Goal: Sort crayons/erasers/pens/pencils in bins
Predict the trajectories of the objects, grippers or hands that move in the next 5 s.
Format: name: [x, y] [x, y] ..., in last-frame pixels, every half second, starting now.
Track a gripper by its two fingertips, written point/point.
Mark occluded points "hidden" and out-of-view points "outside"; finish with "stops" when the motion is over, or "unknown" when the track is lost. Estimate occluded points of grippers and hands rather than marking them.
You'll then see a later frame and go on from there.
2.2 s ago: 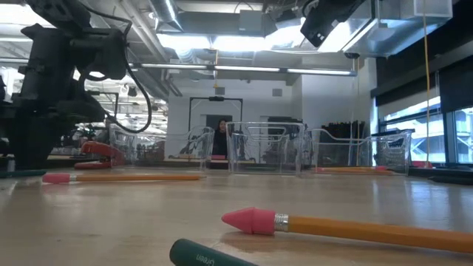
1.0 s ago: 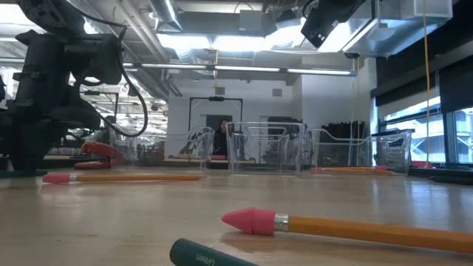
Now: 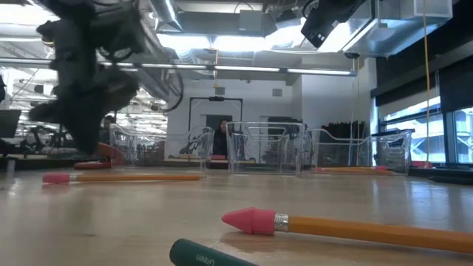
dark green pen: [69, 157] [150, 106] [201, 85] [230, 100] [243, 136] [246, 144] [246, 145] [253, 161] [256, 169] stops
robot's left gripper: [92, 153]/[93, 153] [159, 104]/[159, 104] [207, 73]/[208, 72] [244, 90]/[244, 90] [253, 133]/[253, 133] [253, 135]/[254, 135] [249, 139]/[250, 139] [248, 138]/[253, 137] [254, 113]/[259, 111] [226, 79]/[228, 76] [167, 62]/[169, 57]
robot's right gripper: [311, 19]/[304, 30] [311, 19]/[304, 30] [308, 28]/[302, 38] [308, 30]/[302, 39] [308, 30]/[302, 39] [301, 54]/[299, 58] [301, 55]/[299, 59] [301, 55]/[299, 59] [301, 55]/[299, 59] [303, 53]/[300, 57] [310, 46]/[304, 51]

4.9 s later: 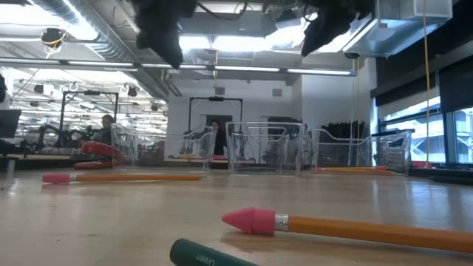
yellow pencil with pink eraser cap: [123, 178] [123, 178] [123, 178] [123, 178] [123, 178] [123, 178] [123, 178] [125, 178] [131, 178] [158, 157] [174, 150]
robot's left gripper: [177, 66]/[179, 62] [107, 39]/[108, 30] [30, 93]/[25, 85] [38, 138]/[32, 134] [51, 170]/[45, 170] [65, 181]/[61, 181] [65, 182]/[62, 182] [64, 183]/[63, 183] [65, 183]/[65, 183] [96, 165]/[95, 165] [120, 158]/[120, 158]
robot's right gripper: [308, 50]/[303, 54] [316, 33]/[309, 38] [335, 8]/[324, 18] outside/[334, 7] stops

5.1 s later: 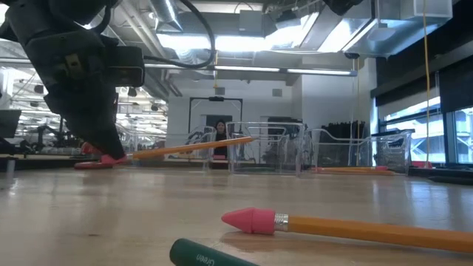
robot's right gripper: outside/[334, 9] outside/[326, 8] outside/[327, 5] [327, 19]/[314, 29] [275, 86]/[264, 87] [243, 125]/[235, 121] [239, 141]/[232, 136] [240, 151]/[232, 146] [239, 151]/[232, 146] [237, 150]/[235, 149] [238, 150]/[236, 149]

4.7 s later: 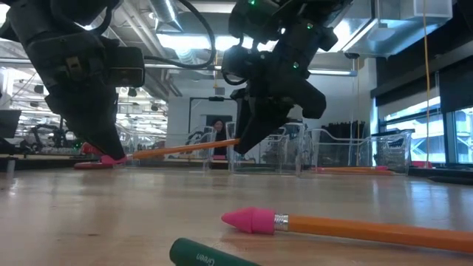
yellow pencil with pink eraser cap: [179, 149] [179, 148] [188, 153] [205, 155] [234, 112] [295, 62] [330, 62] [338, 89] [342, 125] [346, 150] [347, 156]
robot's left gripper: [122, 158]/[122, 158] [128, 157]/[128, 154] [134, 149]/[133, 145] [142, 91]/[139, 82] [142, 77]/[139, 67] [154, 69]/[152, 59] [186, 28]/[185, 18] outside outside outside [194, 12]/[196, 6]
robot's right gripper: [238, 150]/[236, 150] [237, 149]/[235, 149] [239, 150]/[238, 150] [257, 154]/[256, 154] [283, 109]/[282, 110] [337, 46]/[337, 47] [362, 55]/[362, 54] [374, 72]/[374, 72] [364, 118]/[365, 118] [376, 142]/[376, 141] [370, 142]/[371, 140]

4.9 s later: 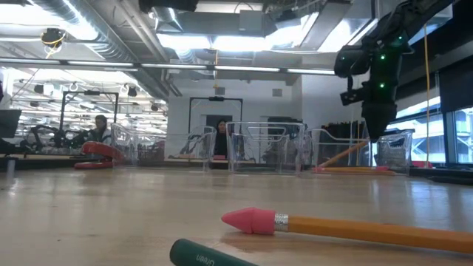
yellow pencil with pink eraser cap: [345, 153] [353, 169] stops
robot's left gripper: [196, 9]/[198, 3] [190, 18]/[192, 12] [183, 27]/[185, 22] [115, 52]/[117, 43] [38, 38]/[39, 24] outside outside outside outside outside outside
robot's right gripper: [372, 142]/[372, 141] [368, 141]/[368, 140] [365, 136]/[365, 136] [351, 103]/[351, 103] [322, 61]/[322, 61] outside outside outside outside stops

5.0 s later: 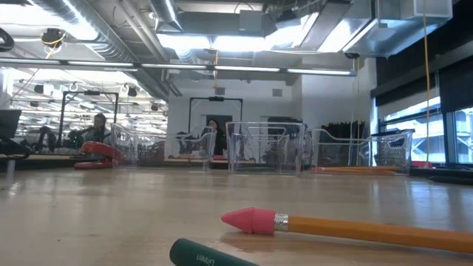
dark green pen: hidden hidden hidden hidden hidden hidden [197, 86] [229, 77] [245, 103] [246, 121] [245, 134]
robot's left gripper: outside outside outside outside outside [116, 122]/[116, 122] [211, 78]/[211, 78] [238, 62]/[238, 62] [251, 92]/[251, 92] [254, 117]/[254, 117] [251, 120]/[253, 120]
robot's right gripper: outside outside outside outside outside outside outside [316, 6]/[315, 6] [309, 18]/[309, 18] stops

